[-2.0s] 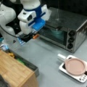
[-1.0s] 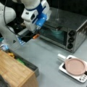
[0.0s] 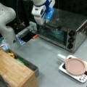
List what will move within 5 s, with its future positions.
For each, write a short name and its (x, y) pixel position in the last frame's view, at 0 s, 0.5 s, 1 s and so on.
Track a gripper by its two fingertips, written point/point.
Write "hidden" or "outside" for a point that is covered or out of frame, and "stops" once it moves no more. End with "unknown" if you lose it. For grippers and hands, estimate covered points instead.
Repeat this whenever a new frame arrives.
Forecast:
glass oven door: (52, 34) (52, 34) (52, 34) (52, 34) (52, 34) (51, 34) (50, 35) (48, 37) (47, 39) (45, 42) (45, 44)
gripper: (46, 22)/(51, 13) (51, 20)/(56, 11) (53, 20)/(57, 12) (53, 20)/(57, 12) (52, 22)/(57, 13) (51, 26)/(55, 17) (49, 29)/(52, 20) (46, 34)/(49, 24) (44, 37)/(47, 27) (42, 43)/(45, 33) (41, 47)/(44, 37)

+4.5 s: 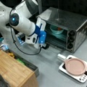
glass oven door: (45, 42) (45, 44) (45, 47) stops
gripper: (42, 43)/(45, 33) (41, 47)/(44, 37) (39, 51)/(42, 41) (37, 53)/(41, 43) (39, 50)/(42, 40) (41, 46)/(43, 36) (45, 43)/(47, 33) (48, 42)/(49, 32) (49, 42)/(48, 32) (49, 43)/(47, 34) (49, 42)/(47, 33)

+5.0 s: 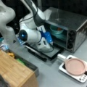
metal oven tray: (58, 33) (58, 33) (58, 33) (58, 33) (58, 33) (58, 33) (58, 34) (58, 34) (57, 35) (55, 37) (54, 38)
mint green bowl: (57, 29) (57, 29) (57, 29) (57, 29) (57, 29) (57, 29) (57, 29) (57, 29) (55, 31) (53, 33) (52, 34)
orange toy carrot: (59, 29) (59, 29) (59, 29) (59, 29) (59, 29) (59, 29) (59, 29) (59, 29) (57, 31) (55, 33) (54, 35)
gripper: (49, 42)/(47, 33) (50, 40)/(47, 31) (52, 38)/(48, 29) (53, 38)/(49, 30) (53, 39)/(50, 30) (52, 36)/(51, 32) (52, 35)/(51, 34) (51, 35)/(51, 34) (50, 37)/(50, 35) (48, 39)/(47, 38) (46, 41)/(45, 40)

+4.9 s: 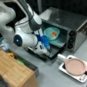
metal oven tray: (54, 38) (53, 39) (53, 39) (52, 40) (52, 40) stops
mint green bowl: (52, 34) (51, 34) (50, 35) (50, 35) (50, 36) stops
orange toy carrot: (54, 34) (53, 35) (53, 36) (52, 36) (52, 37) (51, 37) stops
gripper: (46, 41)/(46, 40) (45, 42)/(45, 40) (45, 42)/(44, 41) (44, 43)/(44, 41) (45, 44)/(44, 42) (46, 48)/(44, 39) (46, 49)/(43, 39) (46, 49)/(44, 38) (47, 47)/(45, 37) (49, 46)/(48, 35) (48, 45)/(48, 35)

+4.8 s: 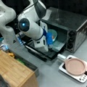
mint green bowl: (49, 36) (49, 36) (49, 36) (49, 36) (49, 36) (49, 36) (48, 36) (48, 36) stops
orange toy carrot: (51, 38) (51, 38) (51, 38) (51, 38) (51, 38) (51, 38) (50, 37) (48, 37) (48, 37) (49, 37) (49, 36)
gripper: (48, 45)/(48, 35) (47, 45)/(47, 35) (45, 47)/(46, 38) (44, 47)/(46, 38) (43, 46)/(46, 38) (43, 46)/(45, 38) (43, 44)/(45, 39) (45, 42)/(45, 41) (45, 41)/(45, 41) (45, 41)/(45, 41) (45, 40)/(45, 40)

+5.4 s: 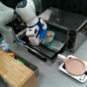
mint green bowl: (47, 36) (47, 37) (50, 40) (53, 43) (55, 46) (60, 51) (63, 55) (65, 59) (66, 63) (69, 71) (71, 73)
orange toy carrot: (49, 35) (49, 37) (51, 39) (55, 42) (57, 45) (62, 50) (65, 54) (67, 58) (68, 63) (71, 69) (72, 73)
gripper: (44, 40)/(44, 40) (43, 41)/(43, 41) (45, 44)/(45, 44) (47, 47)/(47, 46) (48, 51)/(48, 51) (53, 55)/(53, 55) (55, 60)/(55, 60) (57, 64)/(57, 64) (57, 68)/(57, 67) (61, 77)/(61, 77) (62, 81)/(62, 81)

